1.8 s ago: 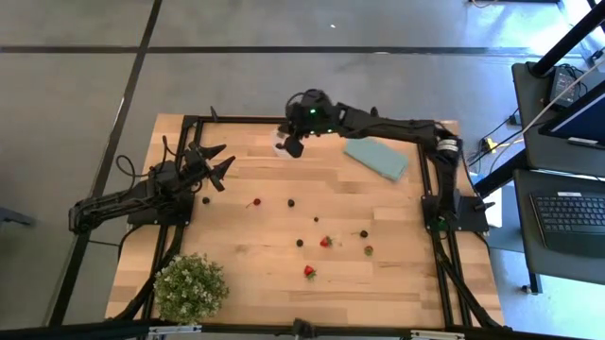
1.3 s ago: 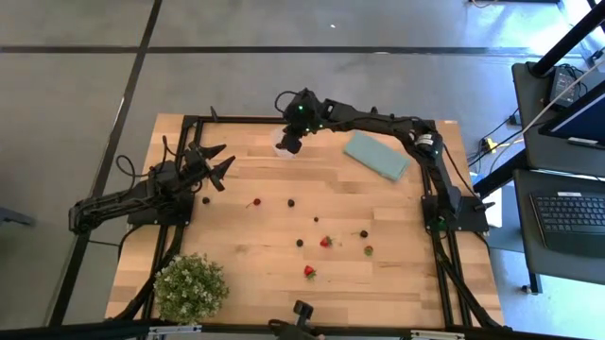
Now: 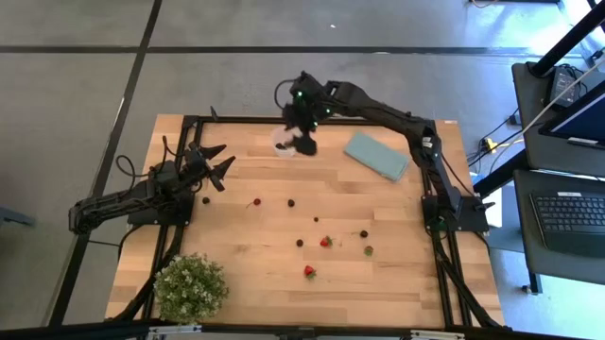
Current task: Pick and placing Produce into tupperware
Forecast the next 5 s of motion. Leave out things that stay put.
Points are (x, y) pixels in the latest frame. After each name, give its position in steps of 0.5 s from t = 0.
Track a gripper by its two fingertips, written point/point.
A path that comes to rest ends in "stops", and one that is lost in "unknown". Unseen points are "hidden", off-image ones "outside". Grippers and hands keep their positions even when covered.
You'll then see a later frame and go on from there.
robot's right gripper: (286, 147)/(285, 131) (318, 181)/(312, 163) (318, 206)/(313, 188) (318, 210)/(315, 193) (320, 218)/(319, 200) (318, 228)/(315, 211) (315, 231)/(311, 216) (317, 230)/(314, 219) (317, 228)/(315, 217) (317, 227)/(316, 217) (317, 223)/(316, 219)

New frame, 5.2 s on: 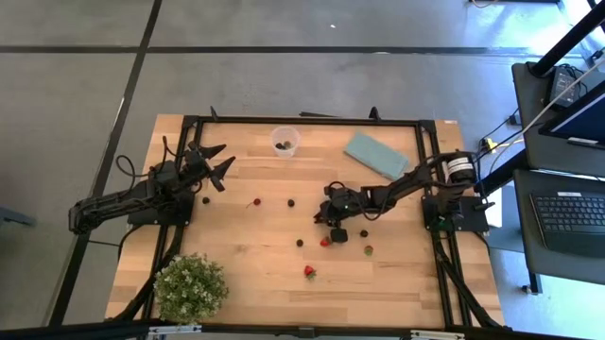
small blueberry: (316, 219) hidden hidden hidden hidden hidden hidden (284, 148) stops
robot's right gripper: (317, 221)/(317, 218) (291, 164)/(292, 160) (280, 119)/(282, 116) (283, 136)/(284, 133) (283, 137)/(284, 134) (281, 139)/(285, 131) (288, 124)/(292, 110) (341, 153)/(339, 138) (365, 199)/(364, 183) (365, 236)/(362, 221) (364, 242)/(361, 228)

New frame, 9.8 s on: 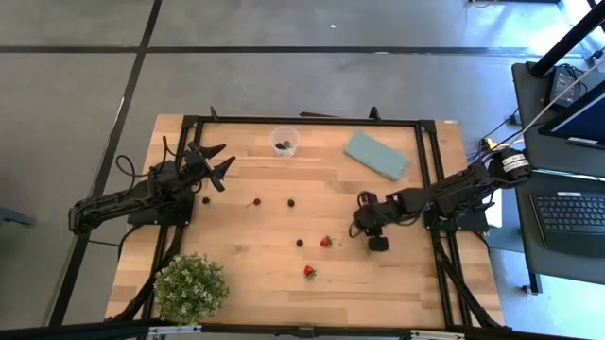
robot's right gripper: (358, 232)/(357, 225) (310, 145)/(313, 138) (280, 122)/(282, 115) (282, 137)/(284, 131) (283, 142)/(285, 137) (282, 143)/(285, 135) (279, 133)/(282, 119) (303, 139)/(307, 124) (349, 191)/(349, 176) (360, 238)/(355, 225) (369, 254)/(360, 240)

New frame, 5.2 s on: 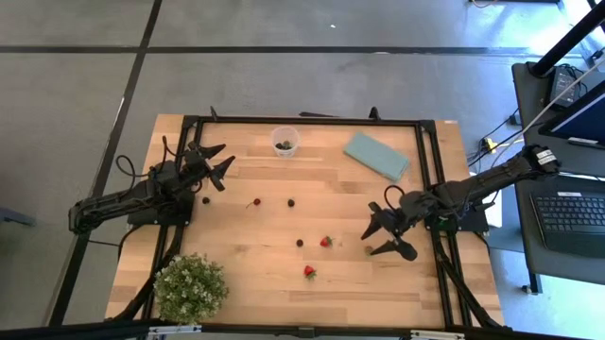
raspberry with green top: (369, 250) (369, 250) (369, 250) (369, 250) (369, 250) (368, 251) (359, 238) (338, 205) (306, 124) hidden hidden
robot's right gripper: (371, 255)/(361, 241) (366, 249)/(359, 235) (365, 248)/(358, 233) (369, 249)/(362, 234) (368, 261)/(359, 246) (365, 259)/(360, 251) (363, 255)/(363, 255) (338, 221)/(338, 221) (295, 118)/(295, 118) (273, 116)/(273, 116) (282, 133)/(282, 133)

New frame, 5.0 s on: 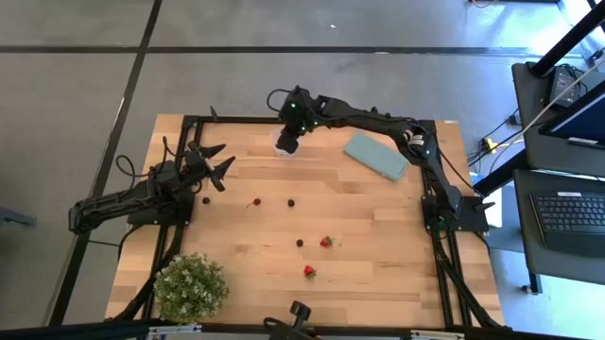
robot's right gripper: (282, 133)/(282, 133) (280, 132)/(280, 131) (279, 133)/(281, 130) (279, 137)/(282, 128) (309, 135)/(311, 124) (330, 198)/(330, 187) (340, 234)/(337, 223) (336, 240)/(333, 229) (333, 245)/(330, 234) (332, 243)/(330, 237) (332, 240)/(331, 240)

